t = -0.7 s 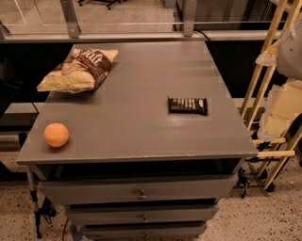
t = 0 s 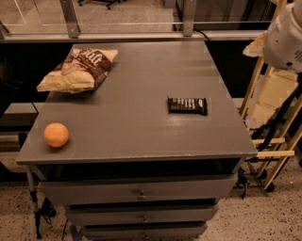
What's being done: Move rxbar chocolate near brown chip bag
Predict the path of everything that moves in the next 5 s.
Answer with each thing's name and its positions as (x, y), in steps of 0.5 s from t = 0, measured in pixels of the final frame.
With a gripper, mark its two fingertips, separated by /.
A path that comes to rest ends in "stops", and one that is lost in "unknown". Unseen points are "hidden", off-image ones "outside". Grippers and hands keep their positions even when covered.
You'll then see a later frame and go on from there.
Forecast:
black rxbar chocolate bar: (188, 106) (188, 106) (188, 106) (188, 106) (188, 106) (188, 106) (188, 106) (188, 106) (189, 106) (189, 101) (192, 92)
robot gripper with tan fingers: (252, 126)/(245, 52) (227, 121)/(221, 57) (202, 116)/(197, 61) (186, 114)/(181, 67) (184, 118)/(179, 73) (183, 122)/(177, 80) (182, 121)/(177, 85) (181, 117)/(177, 91) (180, 113)/(177, 96) (181, 108)/(177, 91) (183, 99)/(179, 81)

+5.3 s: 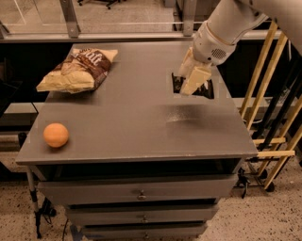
black rxbar chocolate bar: (193, 87) (172, 81) (141, 64) (124, 56) (122, 55) (123, 60) (122, 62) (120, 62) (119, 62) (117, 63) (115, 64)
robot gripper with tan fingers: (185, 94)/(181, 74) (165, 88)/(161, 68) (135, 72)/(130, 51) (118, 65)/(112, 44) (116, 64)/(109, 44) (117, 68)/(111, 48) (116, 69)/(111, 51) (115, 70)/(109, 52) (114, 70)/(109, 52) (112, 71)/(106, 53) (110, 70)/(104, 52)

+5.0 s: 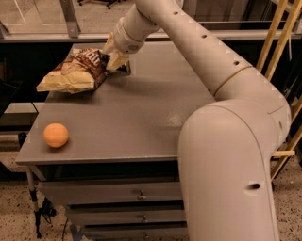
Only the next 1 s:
black rxbar chocolate bar: (115, 64) (119, 74) (119, 74)
robot gripper with tan fingers: (110, 70)/(104, 52) (117, 80)/(105, 38) (125, 84)/(110, 33)

